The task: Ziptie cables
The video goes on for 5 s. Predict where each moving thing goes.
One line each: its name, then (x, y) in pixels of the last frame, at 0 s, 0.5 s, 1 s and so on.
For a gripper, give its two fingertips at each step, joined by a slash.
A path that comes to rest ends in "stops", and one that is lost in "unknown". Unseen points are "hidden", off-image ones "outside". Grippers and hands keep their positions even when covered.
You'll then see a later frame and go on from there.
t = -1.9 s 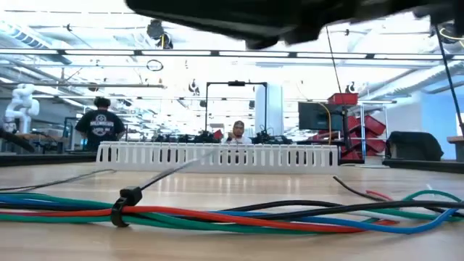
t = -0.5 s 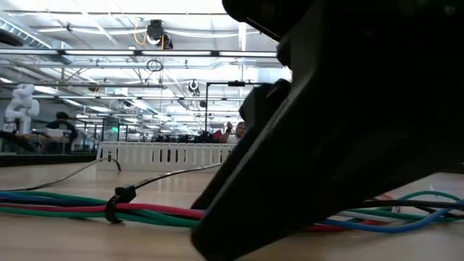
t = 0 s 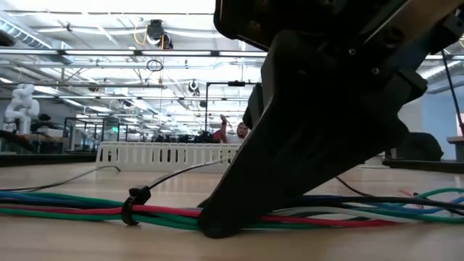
zip-tied multicolored cable bundle: (231, 212) (231, 213) (231, 214) (231, 187) (238, 123) (253, 70) (269, 18) (258, 42) (241, 86) (225, 130) (227, 137)
robot's left gripper: outside outside outside outside outside (104, 23)/(104, 23) outside outside (158, 112)/(158, 112) (154, 132)/(154, 132) (145, 121)/(145, 121)
robot's right gripper: outside outside outside outside (320, 109)/(320, 109) (298, 41)/(298, 41) (276, 18)/(276, 18) (270, 26)/(270, 26) (277, 134)/(277, 134) (269, 147)/(269, 147) (269, 138)/(269, 138)

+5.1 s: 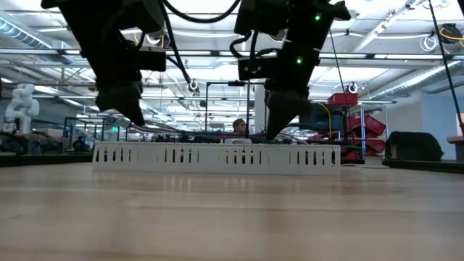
zip-tied multicolored cable bundle: (228, 137) (225, 151) (224, 153) (223, 156) (223, 158) (222, 158) (221, 159) (222, 159) (228, 159) (235, 159) (234, 157)
white slotted cable duct: (217, 159) (218, 159) (216, 159) (215, 159) (215, 159) (218, 159) (221, 159) (222, 159) (229, 159) (239, 159) (239, 157)
robot's left gripper: (143, 122)/(143, 122) (146, 144)/(146, 144) (140, 139)/(140, 143) (148, 127)/(145, 132) (138, 92)/(136, 98) (139, 136)/(138, 142) (151, 138)/(151, 140) (151, 122)/(152, 124) (167, 138)/(166, 140) (180, 127)/(179, 130) (181, 141)/(181, 144)
robot's right gripper: (270, 139)/(270, 139) (273, 148)/(273, 148) (278, 152)/(278, 148) (278, 149)/(278, 143) (276, 130)/(277, 124) (285, 100)/(286, 96) (293, 94)/(294, 90) (290, 80)/(291, 77) (245, 49)/(240, 60) (242, 90)/(239, 95) (241, 89)/(238, 94)

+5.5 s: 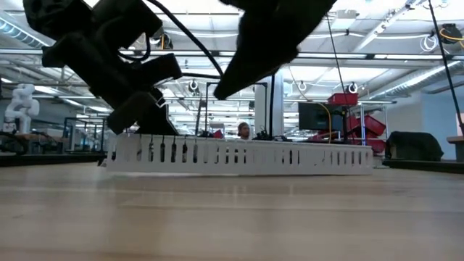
zip-tied multicolored cable bundle: (233, 156) (242, 158) (245, 159) (246, 159) (248, 160) (253, 162) (259, 163) stops
white slotted cable duct: (239, 156) (249, 159) (251, 160) (251, 160) (253, 160) (259, 161) (266, 161) stops
robot's left gripper: (186, 148)/(186, 148) (178, 156)/(178, 156) (170, 180)/(170, 181) (170, 181)/(169, 181) (170, 181)/(170, 181) (171, 181)/(171, 182) (172, 183)/(172, 184) (175, 178)/(175, 178) (175, 178)/(174, 179) (172, 182)/(172, 183) (169, 185)/(169, 186)
robot's right gripper: (217, 95)/(218, 97) (186, 129)/(186, 129) (179, 128)/(179, 128) (183, 133)/(183, 133) (188, 113)/(188, 113) (197, 140)/(197, 140) (184, 151)/(184, 151) (210, 163)/(210, 163) (199, 115)/(199, 115) (191, 143)/(191, 143) (191, 160)/(191, 160)

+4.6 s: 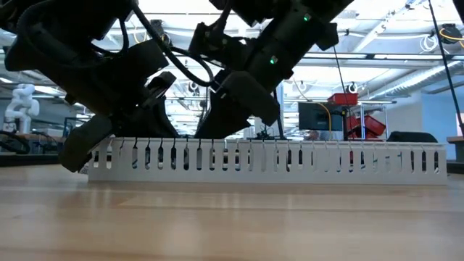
zip-tied multicolored cable bundle: (261, 163) (262, 163) (263, 164) (264, 164) (264, 163) (267, 164) (270, 164) (270, 164) (270, 164) (271, 165) (264, 164)
white slotted cable duct: (268, 162) (269, 162) (269, 162) (270, 162) (270, 162) (275, 162) (278, 162) (278, 162) (278, 162) (279, 162) (270, 162)
robot's left gripper: (171, 183)/(171, 183) (169, 185)/(168, 186) (168, 186)/(168, 186) (168, 186)/(168, 186) (169, 185)/(168, 186) (169, 185)/(169, 186) (169, 185)/(169, 186) (169, 185)/(169, 186) (166, 188)/(166, 189) (164, 190)/(163, 190) (174, 179)/(173, 180)
robot's right gripper: (190, 147)/(190, 147) (193, 163)/(193, 163) (195, 150)/(195, 150) (201, 126)/(201, 126) (190, 146)/(190, 146) (205, 161)/(205, 161) (209, 119)/(209, 119) (192, 126)/(192, 126) (188, 149)/(188, 149) (200, 162)/(200, 162) (212, 173)/(212, 173)

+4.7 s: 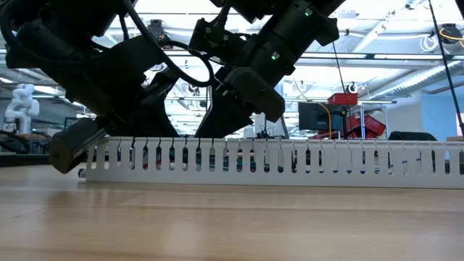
zip-tied multicolored cable bundle: (271, 165) (260, 164) (262, 164) (265, 164) (267, 164) (267, 164) (252, 161) stops
white slotted cable duct: (280, 162) (264, 161) (268, 161) (271, 162) (273, 162) (273, 162) (256, 160) stops
robot's left gripper: (166, 189)/(165, 189) (183, 159)/(182, 161) (194, 141)/(192, 145) (189, 120)/(184, 133) (216, 76)/(219, 78) (278, 127)/(283, 130) (274, 133)/(284, 139) (259, 138)/(268, 142) (265, 138)/(272, 140) (267, 158)/(273, 161) (270, 153)/(275, 155)
robot's right gripper: (204, 165)/(204, 165) (232, 186)/(232, 186) (221, 116)/(221, 116) (212, 109)/(212, 109) (271, 76)/(271, 76) (298, 116)/(298, 116) (301, 115)/(301, 115) stops

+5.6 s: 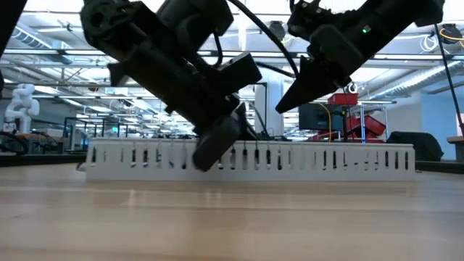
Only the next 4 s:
zip-tied multicolored cable bundle: (247, 162) (244, 163) (242, 163) (240, 163) (234, 163) (225, 163) (222, 164) (239, 164) (253, 165)
white slotted cable duct: (251, 161) (244, 161) (241, 161) (239, 161) (233, 161) (224, 161) (221, 160) (241, 161) (255, 162)
robot's left gripper: (266, 156)/(266, 157) (249, 168)/(249, 168) (245, 171)/(245, 172) (241, 174)/(241, 175) (240, 175)/(240, 175) (231, 184)/(231, 185) (235, 167)/(234, 169) (240, 203)/(240, 204) (249, 203)/(249, 203)
robot's right gripper: (277, 110)/(277, 110) (254, 129)/(254, 129) (249, 150)/(249, 150) (270, 152)/(270, 152) (255, 113)/(255, 113) (245, 158)/(245, 158) (259, 175)/(259, 175) (263, 161)/(263, 161) (272, 90)/(272, 90)

